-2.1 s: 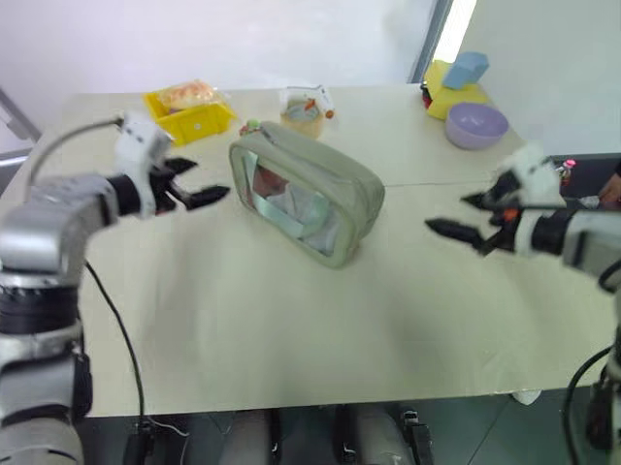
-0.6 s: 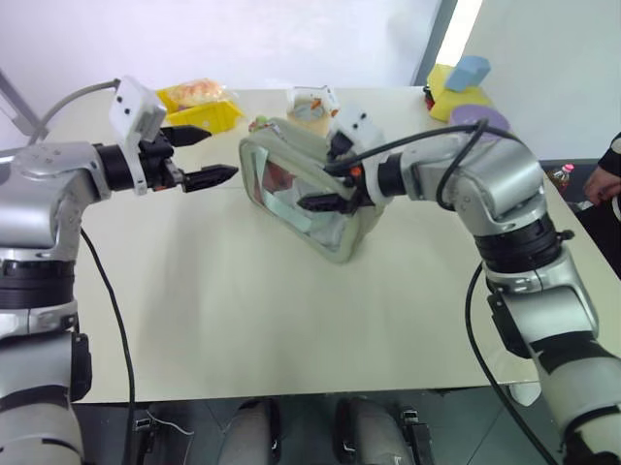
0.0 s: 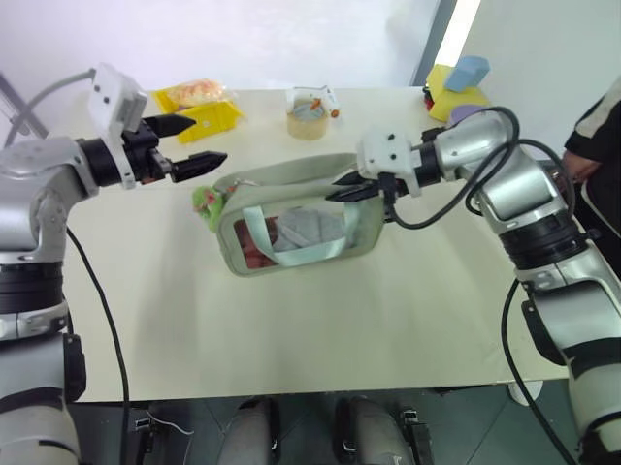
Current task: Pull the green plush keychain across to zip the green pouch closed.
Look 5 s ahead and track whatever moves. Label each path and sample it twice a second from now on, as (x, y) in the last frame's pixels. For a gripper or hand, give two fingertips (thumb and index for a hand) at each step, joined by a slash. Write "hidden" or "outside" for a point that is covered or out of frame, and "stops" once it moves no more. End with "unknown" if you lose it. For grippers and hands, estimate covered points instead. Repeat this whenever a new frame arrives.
green plush keychain: (211, 204) (213, 208) (219, 185) (219, 184) (220, 184) (218, 180) (214, 172) (215, 174) (218, 171) (235, 169) (262, 168)
left gripper: (228, 156)/(197, 122) (230, 153)/(200, 119) (224, 147)/(193, 115) (199, 146)/(165, 114) (195, 162)/(164, 133) (217, 200)/(199, 176) (209, 177)/(204, 169) (217, 179)/(200, 159) (213, 167)/(205, 156) (214, 175)/(208, 160) (218, 191)/(205, 160)
right gripper: (325, 198)/(332, 183) (327, 203)/(335, 190) (332, 199)/(341, 180) (357, 199)/(360, 165) (350, 208)/(357, 190) (347, 207)/(355, 195) (345, 213)/(353, 201) stops
bystander's hand: (576, 178)/(569, 182) (554, 174)/(546, 176) (576, 191)/(572, 199) outside (560, 177)/(552, 180) (578, 188)/(569, 195) (590, 194)/(581, 201) (558, 179)/(549, 181) (567, 185)/(560, 191) (572, 190)/(565, 196) (564, 186)/(556, 191)

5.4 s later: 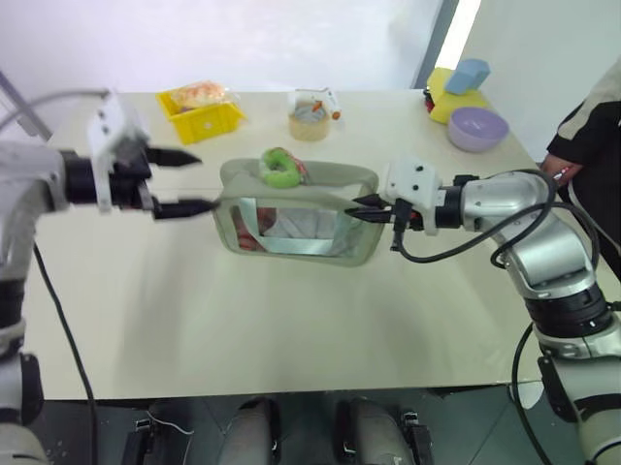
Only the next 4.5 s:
green pouch: (299, 211) (297, 208) (302, 210) (305, 210) (305, 209) (307, 208) (310, 207) (313, 208) (318, 208) (324, 208)
green plush keychain: (283, 168) (281, 164) (285, 167) (287, 167) (299, 160) (309, 139) (296, 164) (332, 175) (399, 184) (466, 194)
left gripper: (220, 204)/(202, 161) (227, 203)/(221, 198) (232, 208)/(226, 203) (234, 208)/(228, 203) (235, 206)/(229, 201) (237, 204)/(231, 199) (240, 202)/(233, 197) (242, 204)/(236, 199) (246, 205)/(240, 200) (250, 205)/(244, 201)
right gripper: (343, 211)/(352, 200) (340, 211)/(348, 200) (317, 184)/(327, 140) (283, 188)/(292, 150) (304, 165)/(307, 153) (321, 147)/(327, 127) (298, 180)/(307, 137) (326, 190)/(334, 156) (397, 193)/(401, 173) (469, 197)/(468, 190)
bystander's hand: (558, 183)/(548, 186) (581, 194)/(572, 202) outside (558, 182)/(550, 187) (588, 198)/(579, 206) outside outside (564, 183)/(556, 186) (567, 181)/(558, 184) (570, 178)/(561, 181)

